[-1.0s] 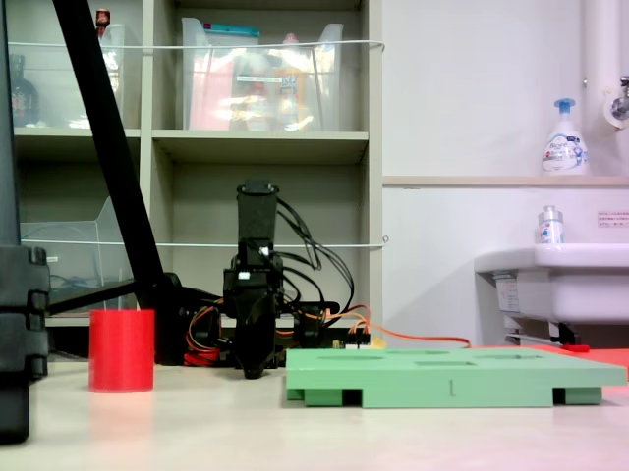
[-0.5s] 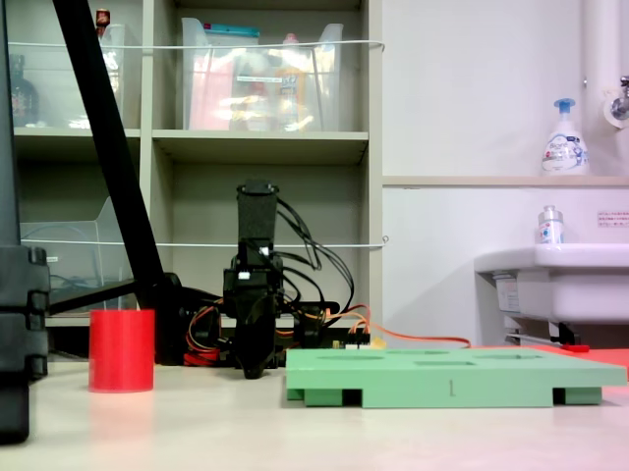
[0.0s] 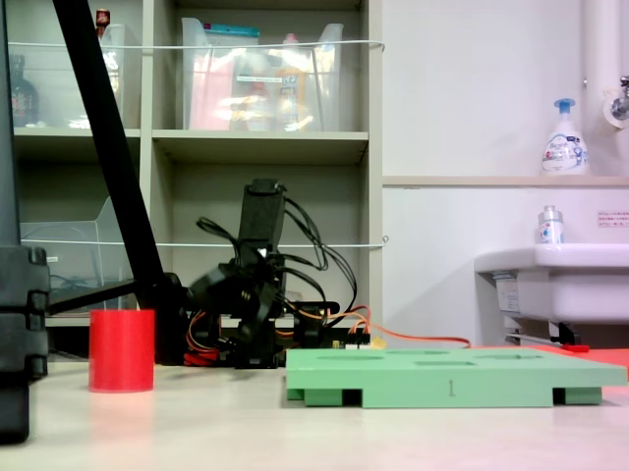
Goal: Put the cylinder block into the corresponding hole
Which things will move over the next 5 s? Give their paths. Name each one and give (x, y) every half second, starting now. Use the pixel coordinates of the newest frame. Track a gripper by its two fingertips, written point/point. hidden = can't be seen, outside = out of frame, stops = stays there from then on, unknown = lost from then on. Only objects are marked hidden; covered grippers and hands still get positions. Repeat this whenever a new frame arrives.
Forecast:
red cylinder block: (122, 350) (122, 350) (122, 350) (122, 350) (122, 350) (129, 345) (179, 305) (313, 247) (349, 300) (355, 336) (350, 349)
black robot gripper: (191, 296)/(244, 339) (154, 279)/(220, 284) (126, 295)/(189, 300) (98, 310)/(158, 316) (80, 319)/(138, 323) (94, 315)/(145, 316) (146, 277)/(200, 278) (282, 219)/(351, 222) (321, 268)/(391, 273) (323, 308)/(397, 316) (322, 282)/(373, 287)

